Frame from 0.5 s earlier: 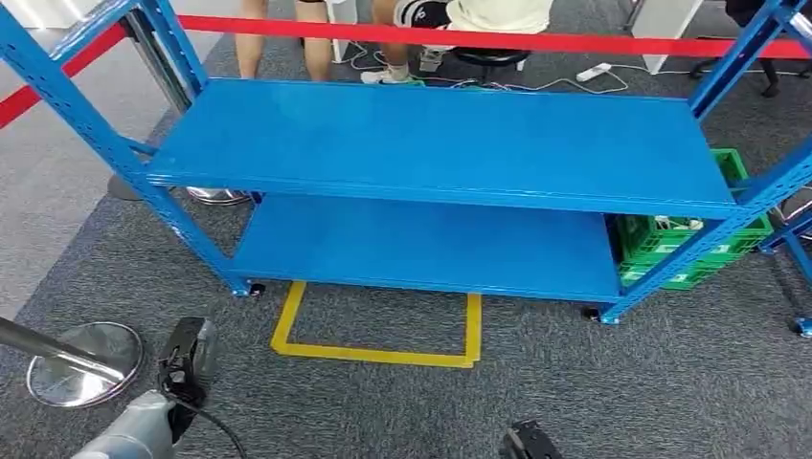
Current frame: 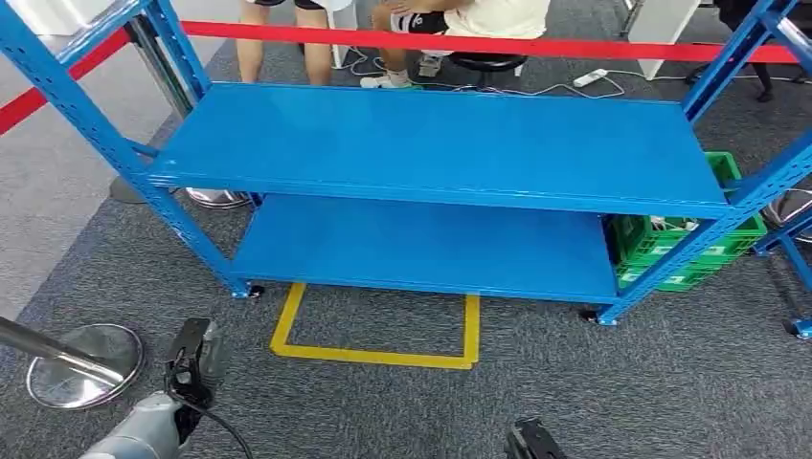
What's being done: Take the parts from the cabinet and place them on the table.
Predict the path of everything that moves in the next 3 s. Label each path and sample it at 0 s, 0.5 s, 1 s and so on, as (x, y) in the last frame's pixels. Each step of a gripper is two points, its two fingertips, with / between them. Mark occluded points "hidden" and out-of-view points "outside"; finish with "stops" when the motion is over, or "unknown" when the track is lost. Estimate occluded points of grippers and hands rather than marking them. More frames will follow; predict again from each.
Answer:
left gripper: (214, 323)/(214, 332) (213, 323)/(213, 332) (211, 323)/(211, 332) (209, 323)/(209, 332) (209, 323)/(209, 332) (193, 337)/(197, 345) (114, 408)/(136, 409)
right gripper: (515, 431)/(510, 445) (518, 430)/(513, 444) (521, 428)/(515, 443) (523, 427)/(518, 443) (523, 427)/(518, 443) (533, 424)/(527, 437) (587, 408)/(573, 412)

